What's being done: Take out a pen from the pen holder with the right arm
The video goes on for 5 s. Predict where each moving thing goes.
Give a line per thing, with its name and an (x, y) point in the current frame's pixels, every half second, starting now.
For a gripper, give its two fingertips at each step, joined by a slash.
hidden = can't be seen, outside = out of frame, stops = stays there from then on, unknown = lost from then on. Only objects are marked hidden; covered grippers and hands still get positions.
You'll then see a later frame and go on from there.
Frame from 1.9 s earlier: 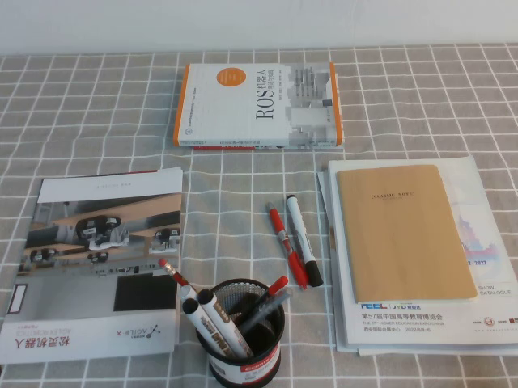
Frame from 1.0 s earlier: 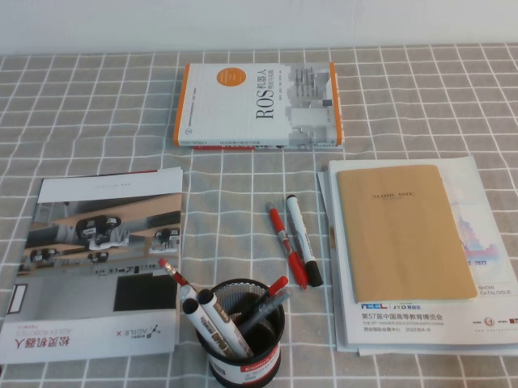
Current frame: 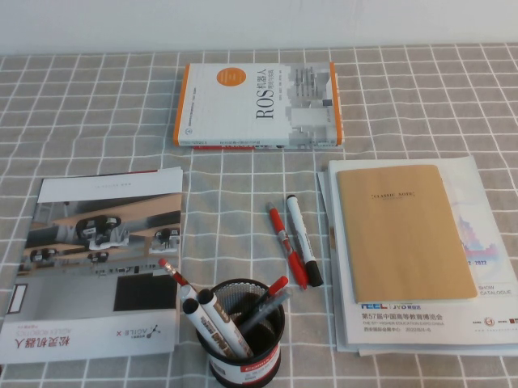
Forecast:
black robot gripper: outside outside (390, 244)/(397, 234) (332, 279)/(364, 252) (298, 313)/(339, 273) (274, 339)/(312, 297) (263, 304)/(306, 273) (260, 298)/(301, 270) (256, 292)/(296, 267) (256, 289)/(291, 269) (255, 290)/(287, 270)

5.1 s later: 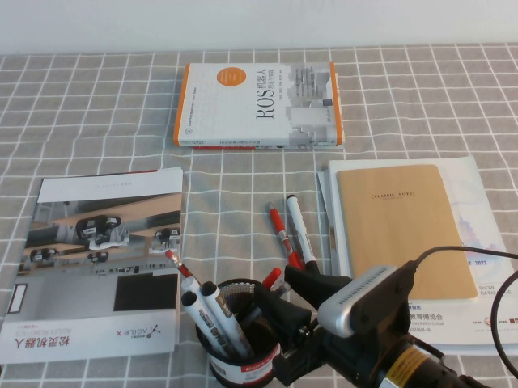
gray translucent pen: (256, 314) (255, 313) (255, 312) (255, 311) (255, 307) (261, 297) (266, 276) (265, 239) (306, 177) (338, 219) (323, 225)
black robot gripper: (255, 290)/(286, 271) (255, 290)/(283, 272) (254, 290)/(281, 273) (255, 290)/(278, 275) (259, 285)/(276, 273) (268, 274)/(282, 262) (272, 245)/(287, 233) (267, 192)/(284, 178) (312, 118)/(328, 106) (329, 160)/(341, 152) (309, 172)/(320, 166)

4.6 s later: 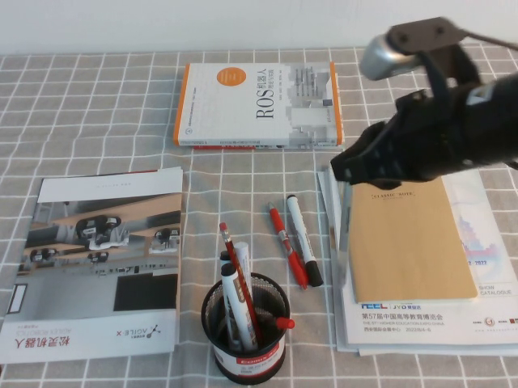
gray translucent pen: (344, 227) (318, 224) (297, 224) (294, 233) (293, 240) stops
red gel pen: (287, 246) (287, 246) (287, 247) (285, 253) (284, 259) stops
black robot gripper: (333, 168)/(344, 162) (303, 173)/(314, 167) (278, 179)/(289, 174) (270, 192)/(282, 185) (272, 197)/(285, 193) (314, 178)/(329, 181) (356, 159)/(373, 170) outside outside outside outside

